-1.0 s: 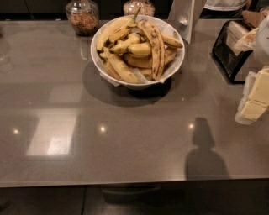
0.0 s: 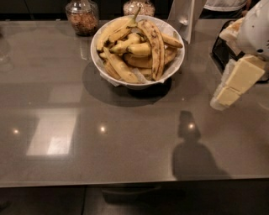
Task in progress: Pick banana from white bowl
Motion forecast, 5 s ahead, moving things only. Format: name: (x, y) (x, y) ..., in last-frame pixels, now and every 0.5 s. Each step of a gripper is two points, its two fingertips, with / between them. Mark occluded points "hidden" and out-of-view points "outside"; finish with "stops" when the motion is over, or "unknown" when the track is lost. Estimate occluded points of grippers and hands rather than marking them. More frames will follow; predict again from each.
brown-spotted banana: (155, 47) (155, 47) (155, 47) (155, 47) (155, 47) (155, 47) (155, 47) (155, 47) (157, 46) (160, 42) (161, 34)
robot gripper with beige fingers: (219, 108)/(213, 104) (181, 86)/(178, 81) (159, 69)/(157, 64) (149, 54)/(148, 49) (138, 40)/(139, 35) (136, 36)/(139, 29) (135, 36)/(141, 27) (139, 36)/(145, 28) (143, 35)/(151, 29) (148, 31)/(155, 24) (150, 22)/(158, 15)

